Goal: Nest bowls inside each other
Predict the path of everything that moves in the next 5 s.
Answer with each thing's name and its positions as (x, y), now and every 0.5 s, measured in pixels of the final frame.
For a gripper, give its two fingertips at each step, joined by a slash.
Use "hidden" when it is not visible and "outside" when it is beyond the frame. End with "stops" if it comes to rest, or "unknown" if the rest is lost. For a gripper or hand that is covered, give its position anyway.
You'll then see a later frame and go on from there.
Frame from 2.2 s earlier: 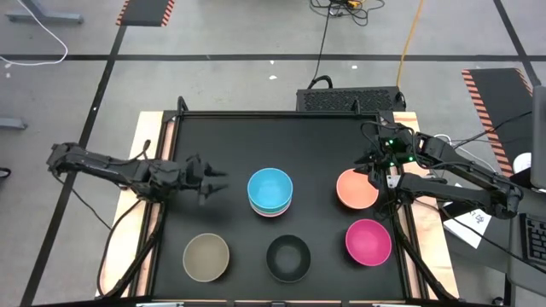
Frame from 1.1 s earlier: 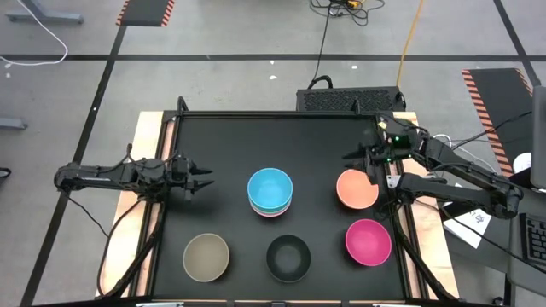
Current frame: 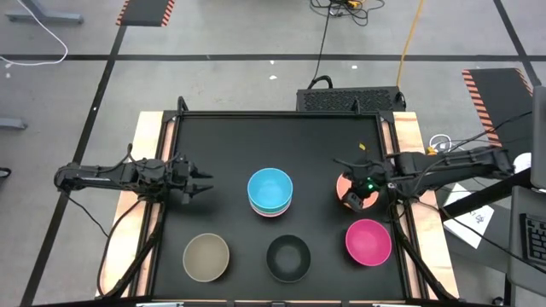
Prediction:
peach bowl: (357, 188) (357, 188) (357, 188) (358, 188) (361, 179) (340, 165) (319, 151) (299, 143) (281, 160) (276, 169) (272, 176)
right gripper: (346, 194)/(343, 203) (349, 189)/(346, 200) (351, 186)/(346, 196) (356, 183)/(351, 193) (355, 182)/(352, 188) (338, 173)/(335, 178) (321, 165)/(319, 169) (304, 161)/(302, 165) (290, 176)/(288, 181) (287, 183)/(285, 188) (283, 188)/(282, 193)

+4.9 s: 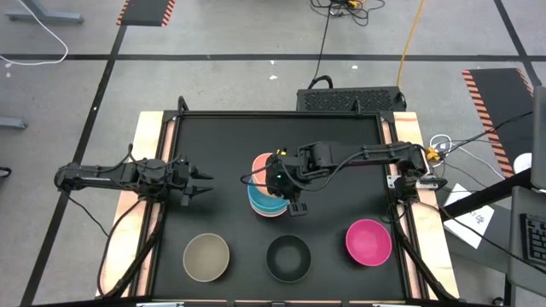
peach bowl: (272, 175) (273, 180) (275, 180) (279, 171) (279, 165) stops
blue bowl: (270, 188) (271, 188) (274, 184) (279, 175) (279, 170) stops
mint green bowl: (270, 193) (271, 192) (273, 187) (278, 179) (278, 174) stops
pale pink bowl: (270, 197) (271, 196) (273, 191) (277, 182) (277, 178) stops
right gripper: (283, 188)/(282, 193) (283, 191)/(282, 196) (282, 191)/(281, 196) (284, 184)/(283, 189) (283, 179)/(282, 184) (282, 178)/(281, 183) (282, 177)/(281, 183) (282, 175)/(282, 184) (282, 173)/(282, 184) (280, 170)/(281, 182) (279, 168)/(280, 181)

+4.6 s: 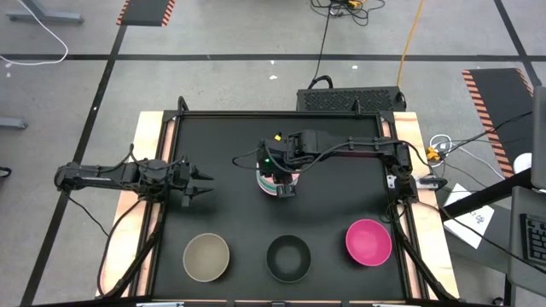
left gripper: (214, 178)/(214, 188) (214, 179)/(214, 189) (214, 179)/(214, 189) (214, 180)/(214, 190) (214, 180)/(214, 190) (214, 180)/(214, 190) (214, 180)/(214, 190) (214, 178)/(213, 189) (213, 177)/(212, 188) (214, 177)/(211, 188) (211, 190)/(206, 200)
right gripper: (280, 169)/(281, 182) (279, 168)/(280, 181) (279, 166)/(280, 180) (278, 172)/(279, 183) (277, 173)/(278, 183) (283, 168)/(284, 179) (292, 165)/(292, 175) (313, 166)/(313, 174) (333, 166)/(333, 174) (341, 167)/(341, 173) (342, 168)/(341, 175)

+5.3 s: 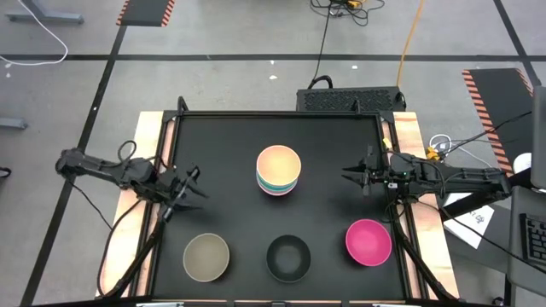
beige bowl: (206, 258) (206, 258) (206, 258) (206, 258) (206, 258) (206, 258) (206, 258) (209, 253) (226, 242) (247, 214) (263, 179)
left gripper: (209, 197)/(203, 207) (207, 225)/(189, 244) (212, 206)/(201, 229) (199, 209)/(193, 227) (197, 221)/(193, 236) (199, 227)/(195, 240) (202, 231)/(198, 240) (206, 230)/(203, 236) (224, 221)/(222, 225) (247, 190)/(245, 194) (261, 156)/(259, 160)

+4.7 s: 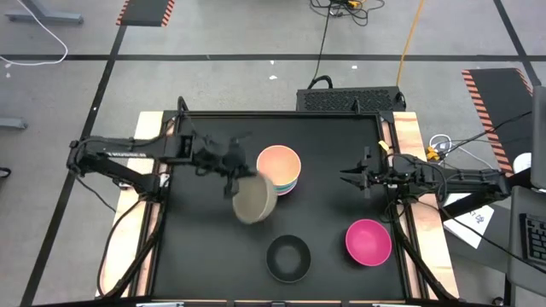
peach bowl: (278, 166) (278, 166) (278, 166) (277, 167) (276, 170) (275, 173) (275, 176) stops
beige bowl: (254, 198) (268, 167) (275, 150) (274, 157) (276, 167) (275, 170) (275, 173) stops
blue bowl: (278, 170) (278, 170) (278, 170) (277, 171) (275, 173) (275, 176) (275, 179) stops
mint green bowl: (277, 173) (277, 173) (277, 173) (277, 174) (275, 177) (274, 179) (274, 182) stops
pale pink bowl: (276, 177) (276, 177) (276, 177) (276, 177) (275, 180) (274, 183) (274, 185) stops
left gripper: (256, 172)/(253, 177) (265, 145)/(263, 149) (270, 130)/(268, 135) (270, 137)/(268, 142) (272, 148)/(271, 153) (272, 150)/(272, 156) (273, 153)/(272, 159) (273, 156)/(272, 161) stops

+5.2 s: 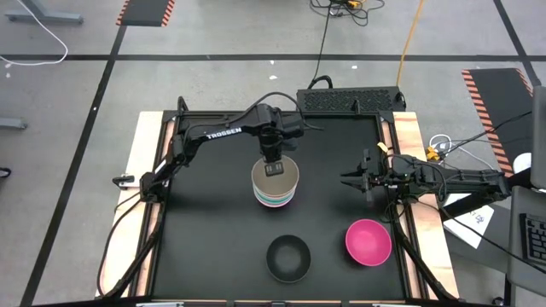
peach bowl: (275, 179) (276, 181) (276, 177) (276, 171) (276, 165) (276, 161) (276, 160) (274, 163) stops
beige bowl: (275, 177) (276, 178) (276, 174) (276, 169) (276, 162) (276, 158) (276, 157) (274, 159) stops
blue bowl: (275, 182) (275, 184) (276, 179) (275, 174) (275, 167) (275, 164) (275, 163) (274, 165) stops
mint green bowl: (274, 185) (275, 187) (275, 182) (275, 176) (275, 170) (275, 166) (275, 165) (274, 168) stops
pale pink bowl: (274, 188) (275, 190) (275, 185) (274, 180) (274, 173) (274, 170) (274, 170) (273, 172) stops
left gripper: (273, 158)/(272, 164) (274, 159)/(274, 170) (275, 158)/(275, 176) (274, 152)/(274, 173) (274, 146)/(273, 164) (272, 140)/(271, 152) (271, 136)/(269, 145) (270, 137)/(268, 147) (269, 141)/(268, 152) (267, 142)/(266, 153) (252, 135)/(250, 145)

